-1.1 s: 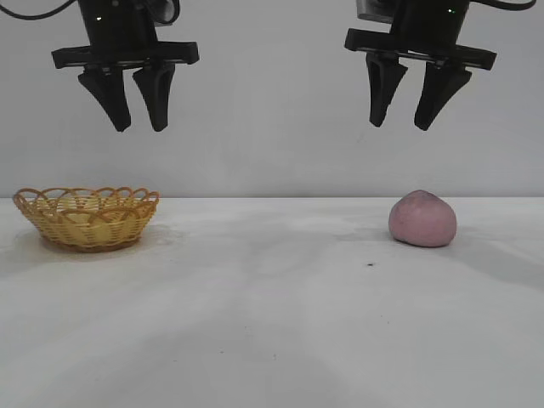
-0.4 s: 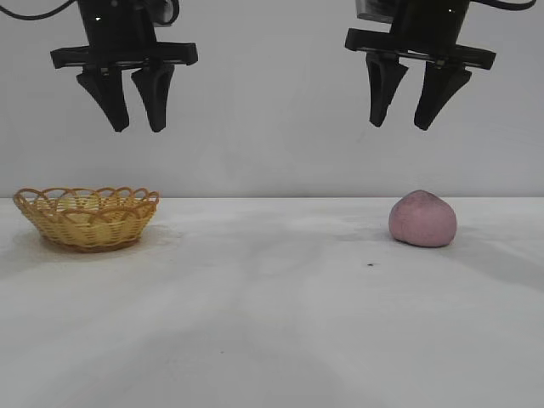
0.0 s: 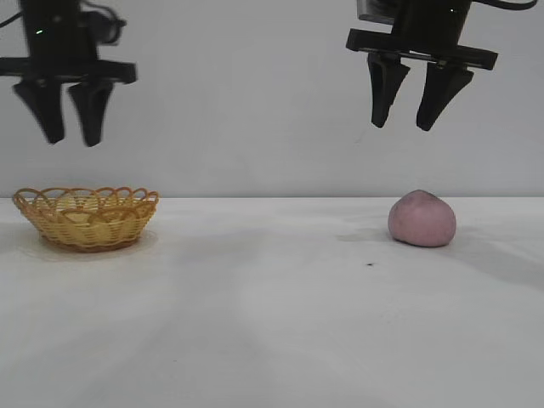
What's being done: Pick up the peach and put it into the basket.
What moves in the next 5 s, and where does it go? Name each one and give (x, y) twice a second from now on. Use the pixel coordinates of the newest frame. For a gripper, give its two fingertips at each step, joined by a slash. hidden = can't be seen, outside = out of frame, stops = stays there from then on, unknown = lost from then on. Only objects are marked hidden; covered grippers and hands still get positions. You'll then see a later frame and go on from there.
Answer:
yellow wicker basket: (87, 218) (87, 219) (126, 227) (174, 236) (222, 245) (234, 247) stops
robot's left gripper: (53, 173)/(77, 176) (64, 222)/(69, 223) (148, 173)/(148, 173) (155, 246)/(155, 246) (140, 269)/(183, 239) (31, 182)/(77, 155) outside outside stops
robot's right gripper: (379, 134)/(411, 138) (380, 144)/(412, 147) (381, 145)/(412, 148) (380, 147)/(411, 150) (379, 149)/(410, 152) (376, 148)/(407, 152) (372, 147)/(404, 151) (371, 147)/(402, 151) (373, 148)/(404, 153) (375, 150)/(407, 154) (395, 160)/(428, 163)

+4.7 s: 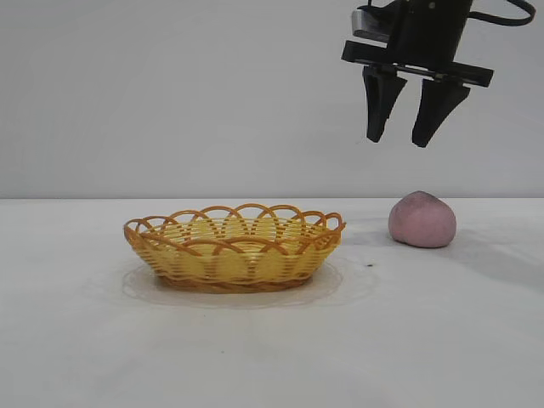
pink peach: (422, 220) (422, 220) (422, 223) (349, 228) (276, 233) (247, 234) stops
robot's right gripper: (378, 151)/(410, 156) (407, 194)/(440, 195) (385, 163)/(385, 163) (255, 173)/(255, 173) (221, 208)/(261, 214) (352, 139)/(394, 139) (483, 133)/(526, 137) (513, 83)/outside outside stops

